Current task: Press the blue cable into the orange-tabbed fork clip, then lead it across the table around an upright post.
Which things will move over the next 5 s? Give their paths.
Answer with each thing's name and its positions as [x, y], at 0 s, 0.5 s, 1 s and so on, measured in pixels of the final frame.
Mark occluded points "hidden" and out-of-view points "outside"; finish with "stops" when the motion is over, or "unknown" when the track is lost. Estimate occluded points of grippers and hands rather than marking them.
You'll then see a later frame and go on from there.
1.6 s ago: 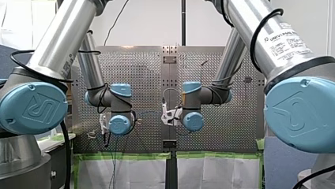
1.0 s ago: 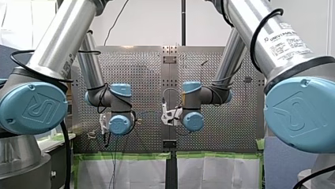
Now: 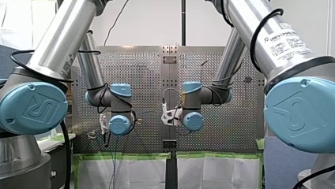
robot's right gripper: [180, 111] [180, 111] [180, 111] [180, 111] [180, 111] [180, 111] [180, 111] [180, 111] [180, 111] [177, 117] [181, 120]

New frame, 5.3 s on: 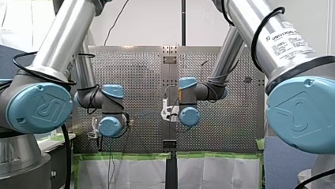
blue cable: [139, 115] [138, 115] [138, 116] [138, 118] [138, 122] [138, 124] [138, 126] stops
robot's left gripper: [126, 118] [122, 112] [119, 113] [119, 118] [120, 127] [122, 129] [119, 128] [116, 128] stops
robot's right gripper: [182, 112] [179, 104] [171, 116] [171, 121] [173, 124] [173, 127] [172, 130] [170, 130] [170, 133] stops

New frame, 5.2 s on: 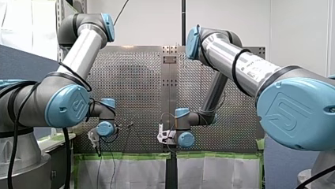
robot's left gripper: [114, 129] [114, 129] [116, 129] [116, 135] [116, 132] [116, 126] [115, 124] [115, 124] [114, 128] [115, 137] [116, 136]
robot's right gripper: [170, 135] [169, 135] [172, 135] [173, 136] [174, 135] [176, 133] [183, 131] stops

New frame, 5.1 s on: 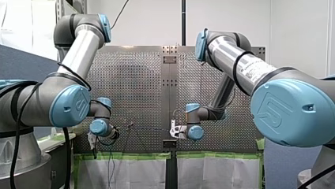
robot's left gripper: [116, 134] [120, 129] [124, 129] [125, 128] [126, 128] [127, 128] [130, 128] [130, 126] [134, 125] [137, 123] [137, 131]

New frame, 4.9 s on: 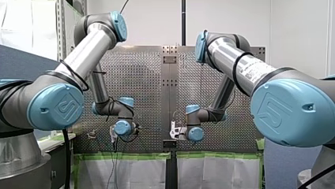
blue cable: [140, 127] [140, 128] [140, 128] [140, 128] [140, 128] [140, 128] [141, 127] [142, 126] [143, 124] [145, 121] [147, 117]
robot's left gripper: [136, 129] [138, 131] [138, 130] [138, 129] [139, 125] [140, 125] [140, 125] [141, 125] stops
robot's right gripper: [183, 133] [183, 133] [183, 133] [183, 134] [183, 134] [183, 134] [185, 129] [185, 119] [185, 107] [185, 92] [184, 78]

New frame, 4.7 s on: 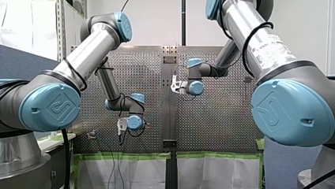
blue cable: [146, 120] [148, 116] [150, 113] [152, 111] [153, 110] [154, 109] [156, 109] [157, 109] [158, 109] stops
robot's right gripper: [184, 87] [184, 73] [185, 60] [188, 54] [193, 49] [199, 49] [205, 49] [211, 50] [216, 51] [220, 55] [220, 69]

